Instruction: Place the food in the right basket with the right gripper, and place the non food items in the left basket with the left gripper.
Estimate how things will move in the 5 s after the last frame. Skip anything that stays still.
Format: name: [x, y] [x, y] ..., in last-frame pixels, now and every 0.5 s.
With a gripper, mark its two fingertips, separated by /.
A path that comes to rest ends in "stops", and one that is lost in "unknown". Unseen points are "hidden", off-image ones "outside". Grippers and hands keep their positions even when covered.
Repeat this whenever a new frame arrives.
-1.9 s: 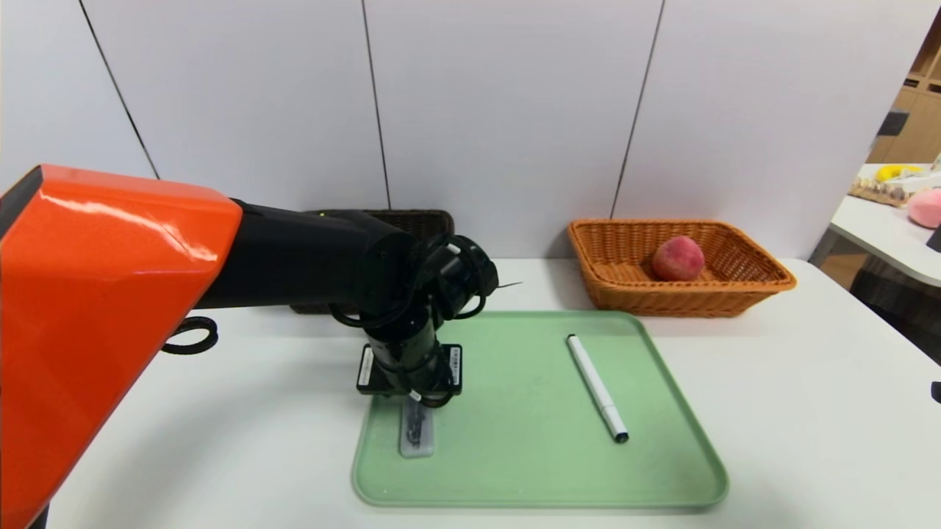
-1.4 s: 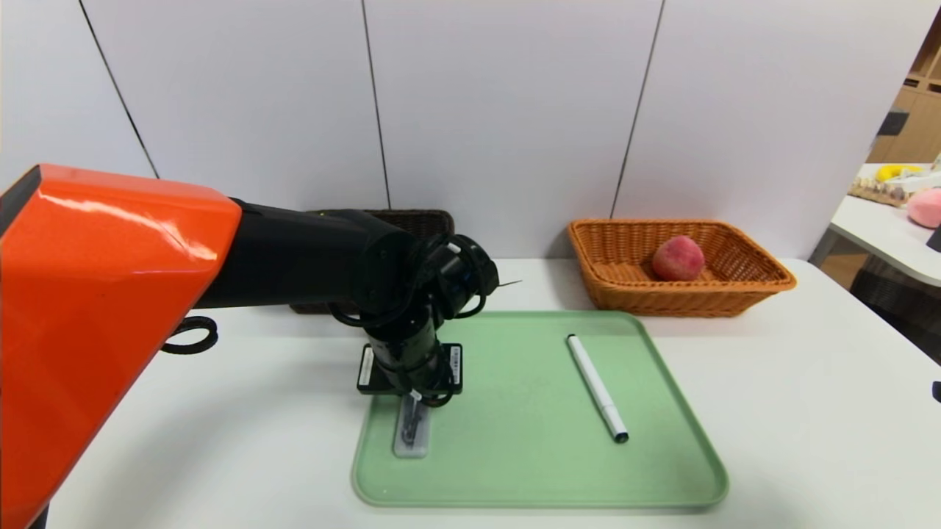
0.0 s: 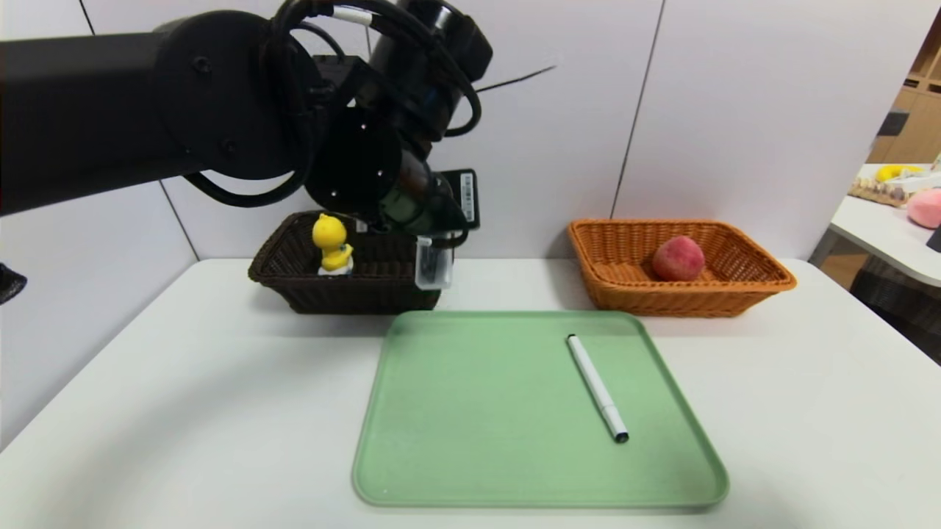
small clear plastic case: [435, 253] [405, 205] [381, 220] [377, 239] [377, 252] [378, 261] stops
robot's left gripper: [426, 223]/[451, 222] [392, 172]/[414, 169] [366, 195]/[385, 192] [367, 214]/[385, 211] [366, 231]/[384, 227] [364, 237]/[382, 233] [351, 239]/[393, 230] [320, 184]/[381, 182] [276, 211]/[352, 227] [180, 256]/[272, 271] [87, 315]/[192, 326]
robot's right gripper: outside outside outside outside outside outside outside outside [861, 269]/outside [688, 311]/[772, 297] [590, 352]/[669, 346]

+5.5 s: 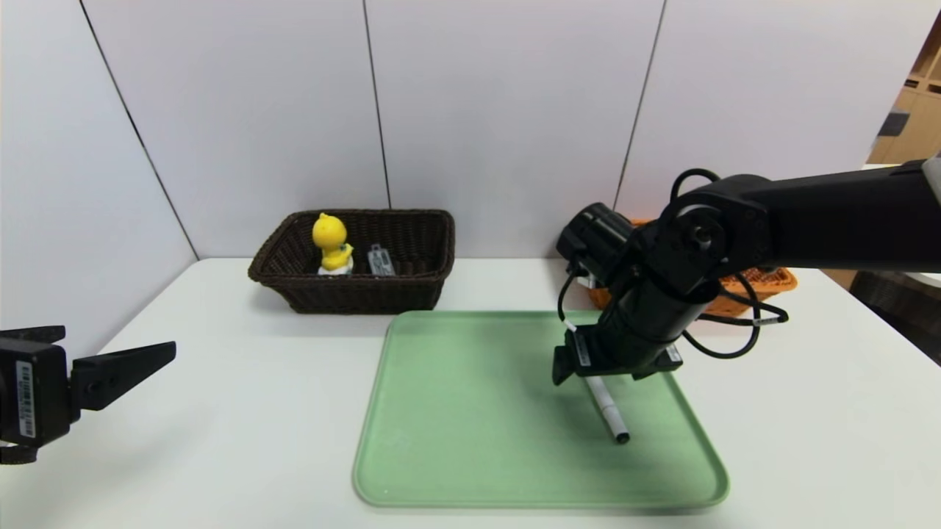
white marker pen: [597, 388] [597, 388] [597, 388] [598, 389] [594, 378] [560, 327] [494, 183] [448, 119] [424, 146] [413, 191] [412, 222]
robot's left gripper: [62, 334]/[170, 344] [62, 335]/[170, 346] [64, 334]/[172, 345] [62, 330]/[170, 340] [53, 326]/[163, 334] [53, 331]/[163, 339] [53, 338]/[163, 346] [49, 359]/[161, 368] [55, 356]/[166, 366] [64, 359]/[173, 370] [71, 361]/[179, 372]
robot's right gripper: [564, 372]/[637, 364] [559, 383]/[630, 374] [563, 385]/[632, 376] [587, 384]/[611, 381] [595, 377]/[601, 376] [558, 331]/[565, 330] [489, 163]/[496, 164] [449, 109]/[456, 110] [425, 143]/[432, 144] [416, 199]/[421, 199] [421, 214]/[426, 214]

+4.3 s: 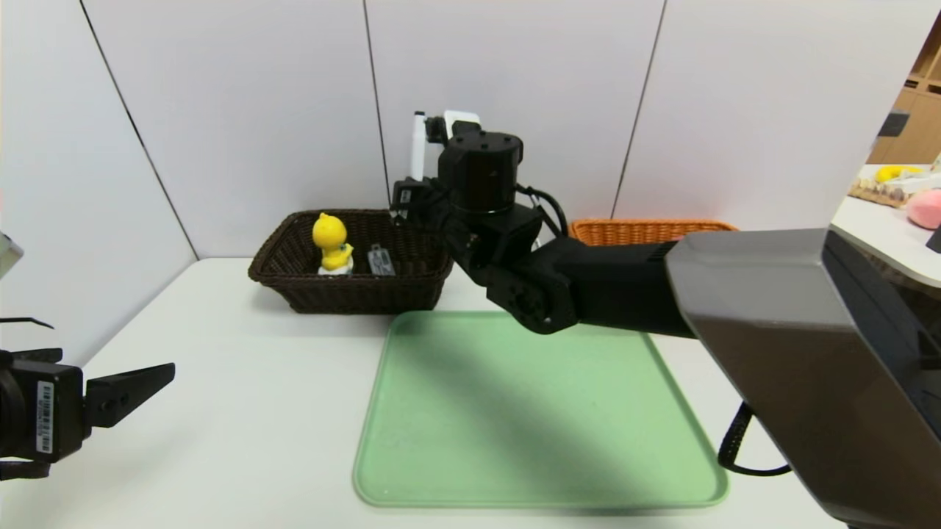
white marker pen: [415, 172] [412, 212] [412, 232] [412, 251] stops
robot's left gripper: [60, 357]/[170, 367] [69, 361]/[177, 371] [73, 361]/[180, 371] [74, 351]/[181, 361] [72, 290]/[181, 301] [83, 279]/[190, 297] [27, 290]/[144, 308] outside/[28, 301] outside outside outside
robot's right gripper: [418, 176]/[424, 176] [417, 211]/[422, 211] [413, 217]/[435, 216] [401, 211]/[448, 209] [444, 117]/[510, 114] [624, 140]/[701, 127] [817, 285]/[916, 263] outside outside outside outside

